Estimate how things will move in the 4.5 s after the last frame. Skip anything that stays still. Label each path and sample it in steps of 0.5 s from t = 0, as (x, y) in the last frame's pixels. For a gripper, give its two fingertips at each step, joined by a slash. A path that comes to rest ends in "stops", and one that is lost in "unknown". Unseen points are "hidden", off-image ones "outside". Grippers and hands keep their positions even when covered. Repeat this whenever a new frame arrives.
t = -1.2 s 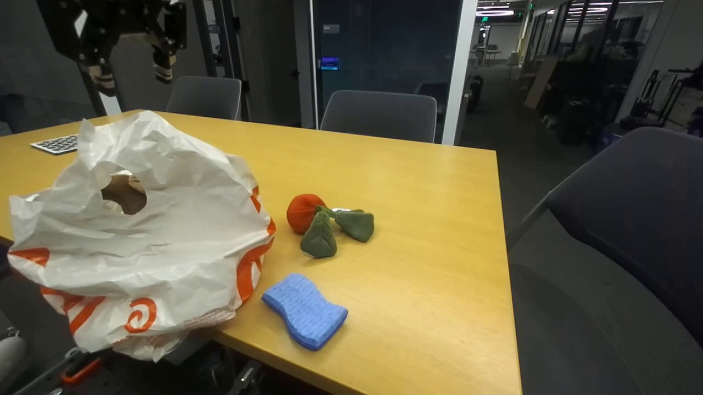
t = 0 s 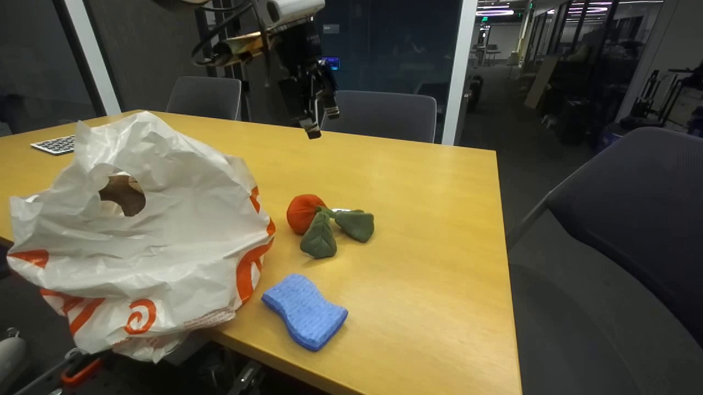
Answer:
red plush radish with green leaves: (326, 224) (326, 224) (326, 224) (327, 224) (332, 230) (334, 231) (336, 227) (343, 198) (331, 146) (309, 117)
gripper: (317, 138)/(335, 119) (300, 164)/(322, 149) (265, 208)/(298, 198) (253, 209)/(295, 202) (270, 207)/(313, 199) (280, 222)/(318, 214) (300, 215)/(314, 211) (321, 181)/(324, 180) (313, 129)/(316, 128) (257, 99)/(260, 98)

